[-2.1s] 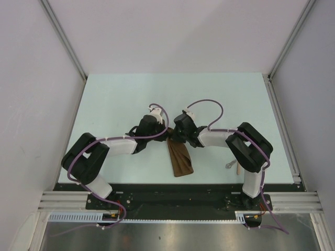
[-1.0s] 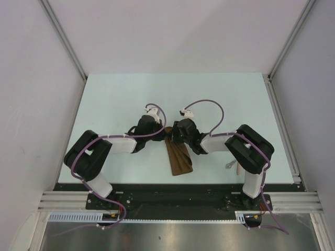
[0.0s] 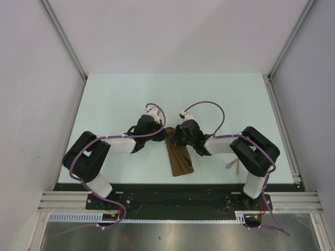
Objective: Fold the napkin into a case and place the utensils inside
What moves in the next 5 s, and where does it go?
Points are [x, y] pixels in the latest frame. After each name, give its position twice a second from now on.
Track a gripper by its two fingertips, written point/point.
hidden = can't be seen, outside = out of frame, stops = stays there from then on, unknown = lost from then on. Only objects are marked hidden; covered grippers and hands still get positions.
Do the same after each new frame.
robot's left gripper: [168, 134]/[168, 134] [169, 133]/[169, 133] [165, 132]/[165, 132] [166, 129]/[170, 129] [164, 129]/[167, 129] [162, 128]/[166, 128] stops
robot's right gripper: [171, 140]/[171, 140] [169, 137]/[169, 137] [167, 137]/[167, 137] [167, 137]/[168, 137] [168, 136]/[169, 136] [168, 136]/[169, 136] [167, 136]/[168, 136] [167, 135]/[167, 136] [167, 134]/[167, 134] [166, 134]/[166, 134] [161, 132]/[161, 132]

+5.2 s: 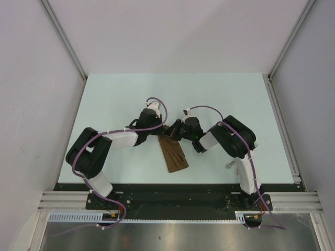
robot's left gripper: [165, 128]/[165, 128] [166, 129]/[166, 129] [166, 129]/[166, 129] [165, 129]/[165, 129] [163, 131]/[165, 131] [153, 129]/[160, 130] [160, 156]/[160, 156] [166, 163]/[166, 163] [162, 157]/[170, 157] [169, 164]/[176, 161] [172, 164]/[178, 160]
robot's right gripper: [162, 132]/[162, 132] [172, 130]/[172, 130] [165, 136]/[165, 136] [162, 133]/[162, 133] [164, 134]/[164, 134] [176, 134]/[176, 134] [187, 151]/[187, 151] [180, 161]/[180, 161] [183, 159]/[183, 159] [186, 159]/[186, 159] [189, 162]/[189, 162]

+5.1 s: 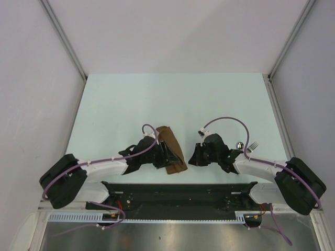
robot's left gripper: [172, 163]/[178, 160] [172, 165]/[179, 161] [177, 162]/[177, 162] [173, 163]/[173, 163] [171, 163]/[171, 163] [171, 165]/[171, 165] [169, 165]/[170, 164] [159, 160]/[160, 160] [161, 164]/[161, 164] [161, 166]/[161, 166] [156, 155]/[157, 154]
robot's right gripper: [189, 162]/[189, 162] [190, 163]/[190, 163] [190, 170]/[191, 170] [181, 169]/[186, 168] [168, 168]/[173, 164] [168, 172]/[174, 166] [171, 168]/[171, 168] [171, 167]/[171, 167] [168, 168]/[168, 168] [164, 170]/[164, 170] [164, 170]/[164, 170]

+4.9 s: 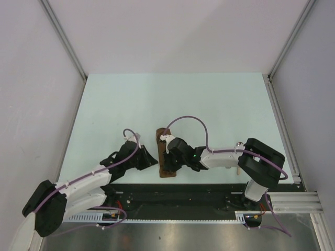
robot's left gripper: [155, 162]/[157, 161] [166, 143]/[166, 142] [167, 141]/[167, 141] [168, 140]/[168, 140] [167, 139]/[167, 139] [161, 126]/[164, 125] [156, 128]/[160, 128] [157, 132]/[160, 132] [157, 134]/[161, 134] [160, 134]/[160, 134] [161, 135]/[161, 135]
robot's right gripper: [164, 169]/[164, 169] [163, 171]/[163, 171] [162, 172]/[163, 171] [166, 156]/[171, 154] [161, 169]/[161, 168] [165, 158]/[167, 158] [164, 137]/[164, 137] [165, 138]/[165, 138] [164, 138]/[164, 138] [163, 138]/[163, 138] [160, 136]/[160, 136]

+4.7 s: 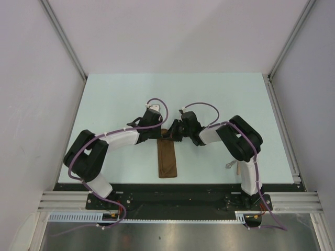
brown folded napkin: [166, 153] [165, 153] [163, 151] [163, 150] [162, 148] [162, 146] [162, 146] [162, 146] [162, 146] [162, 146] [162, 150]
robot's left gripper: [160, 134]/[160, 134] [161, 135]/[161, 135] [160, 132]/[160, 132] [161, 133]/[161, 133] [161, 133]/[161, 133] [152, 128]/[161, 127] [147, 139]/[159, 137] [154, 138]/[154, 138] [130, 134]/[142, 127] [113, 143]/[127, 132] [108, 144]/[122, 132]
robot's right gripper: [162, 137]/[162, 137] [159, 136]/[159, 136] [159, 133]/[159, 133] [160, 132]/[160, 132] [155, 129]/[155, 129] [157, 130]/[157, 130] [169, 134]/[169, 134] [163, 149]/[167, 149] [153, 148]/[162, 145] [151, 152]/[160, 148] [157, 151]/[157, 151]

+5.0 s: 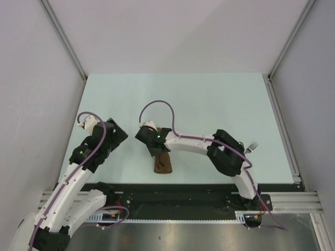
brown folded napkin: [162, 150] [161, 170] [176, 155] [182, 150] [181, 150] [180, 144] [181, 127] [180, 124] [178, 129] [176, 136] [175, 142]
robot's left gripper: [108, 144]/[123, 132] [117, 139]/[132, 130] [137, 133]/[150, 129] [165, 142]/[172, 142] [177, 138]/[179, 138] [171, 127]/[181, 126] [173, 119]/[180, 118] [160, 121]/[168, 121] [161, 131]/[167, 131] [167, 151]/[172, 150] [162, 151]/[172, 148]
robot's right gripper: [157, 152]/[157, 152] [159, 168]/[159, 168] [177, 151]/[178, 152] [195, 131]/[201, 132] [186, 176]/[188, 176] [189, 167]/[190, 167] [199, 127]/[201, 128] [199, 130]/[201, 131] [195, 125]/[197, 126] [191, 124]/[193, 124] [186, 130]/[188, 130]

